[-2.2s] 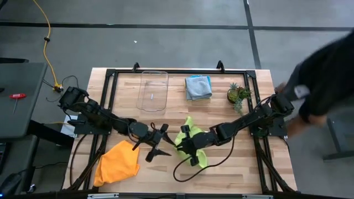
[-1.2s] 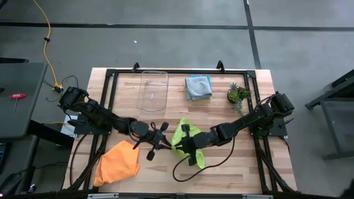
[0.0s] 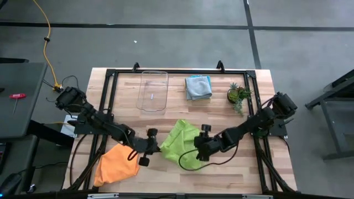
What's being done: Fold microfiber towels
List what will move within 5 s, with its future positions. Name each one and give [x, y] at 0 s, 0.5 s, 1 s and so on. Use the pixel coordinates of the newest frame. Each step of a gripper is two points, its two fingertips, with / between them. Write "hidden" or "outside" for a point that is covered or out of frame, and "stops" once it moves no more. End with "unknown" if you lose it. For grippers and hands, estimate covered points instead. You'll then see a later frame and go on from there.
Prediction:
green microfiber towel: [183, 144] [183, 143] [183, 142] [182, 140] [179, 134] stops
robot's left gripper: [161, 151]/[161, 151] [161, 142]/[161, 142] [162, 141]/[162, 141] [163, 139]/[163, 139] [162, 140]/[162, 140] [161, 141]/[161, 141] [162, 141]/[162, 141] [161, 142]/[161, 142] stops
robot's right gripper: [194, 145]/[195, 139] [193, 167]/[194, 162] [187, 185]/[187, 182] [193, 168]/[193, 168] [211, 146]/[211, 146] [190, 168]/[190, 168] [195, 155]/[195, 155] [211, 142]/[211, 142] [210, 145]/[210, 145] [204, 153]/[205, 148] [201, 152]/[202, 147]

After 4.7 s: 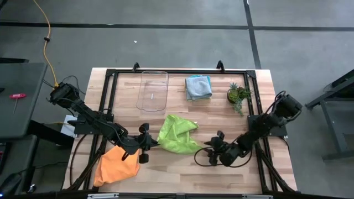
green microfiber towel: [178, 135] [178, 135] [178, 135] [179, 135] [182, 139] [183, 140] [183, 140] [183, 140] [183, 140] [183, 137] [182, 127]
robot's left gripper: [160, 144]/[160, 144] [160, 144]/[160, 144] [159, 144]/[159, 144] [159, 145]/[159, 148] [156, 151]/[155, 159] [163, 144]/[163, 152] [162, 149]/[163, 154] [162, 154]/[162, 159] [162, 153]/[163, 158] [161, 158]/[161, 158] [156, 130]/[156, 130]
robot's right gripper: [202, 149]/[204, 144] [200, 149]/[201, 145] [201, 148]/[201, 148] [203, 147]/[203, 147] [207, 153]/[207, 153] [207, 152]/[207, 152] [207, 151]/[207, 151] [208, 152]/[208, 152] [208, 152]/[208, 152] [207, 151]/[207, 151] [210, 126]/[210, 125]

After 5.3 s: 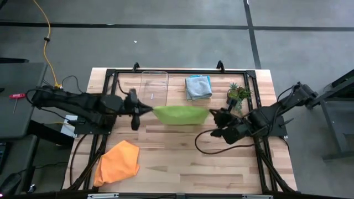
green microfiber towel: [181, 114] [179, 107] [184, 123] [186, 139] [185, 143] [185, 140] stops
robot's left gripper: [153, 109]/[153, 109] [149, 97]/[149, 97] [154, 123]/[154, 123] [155, 155]/[155, 155] [156, 162]/[156, 162] [159, 134]/[159, 134] [160, 130]/[160, 130] [159, 129]/[160, 129] [159, 122]/[161, 126] [160, 122]/[162, 127] [162, 127]/[161, 133]
robot's right gripper: [210, 110]/[210, 110] [213, 106]/[213, 106] [218, 120]/[218, 120] [211, 156]/[211, 156] [212, 160]/[212, 160] [211, 141]/[211, 141] [212, 138]/[212, 138] [211, 138]/[211, 138] [211, 134]/[214, 130] [216, 131]/[220, 126] [201, 139]/[204, 133]

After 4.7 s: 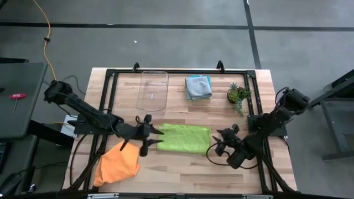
green microfiber towel: [184, 139] [184, 139] [184, 139] [184, 139] [184, 139] [184, 139] [186, 138] [198, 138] [217, 138] [212, 138] [209, 137]
robot's left gripper: [164, 134]/[164, 140] [158, 126]/[157, 133] [153, 125]/[152, 131] stops
robot's right gripper: [212, 136]/[216, 131] [196, 136]/[199, 129] [190, 134]/[192, 129] [208, 139]/[213, 135] [208, 139]/[213, 135] [205, 140]/[210, 138] [206, 138]/[209, 137] [221, 137]/[221, 137] [238, 135]/[238, 135] [215, 130]/[215, 130] [208, 132]/[208, 132]

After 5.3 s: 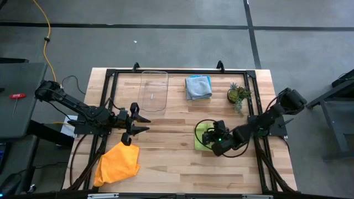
robot's right gripper: [204, 132]/[204, 132] [202, 132]/[202, 132] [199, 132]/[201, 132] [203, 132]/[208, 128] [211, 145]/[211, 144] [214, 144]/[214, 144] [214, 148]/[214, 148] [217, 137]/[217, 137] [224, 142]/[231, 139] [216, 140]/[224, 137] [215, 140]/[224, 138]

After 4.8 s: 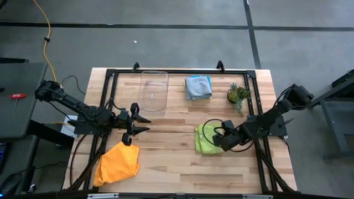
green microfiber towel: [210, 139] [210, 139] [210, 139] [206, 136] [203, 125] [201, 109] [199, 93] [199, 87] stops
robot's right gripper: [216, 139]/[224, 137] [215, 140]/[224, 138] [217, 138]/[221, 138] [216, 136]/[216, 136] [204, 111]/[204, 111] [204, 88]/[204, 88] [199, 78]/[199, 78] [200, 78]/[200, 77] [198, 74]/[199, 67] [197, 97]/[199, 91] [193, 119]/[194, 112]

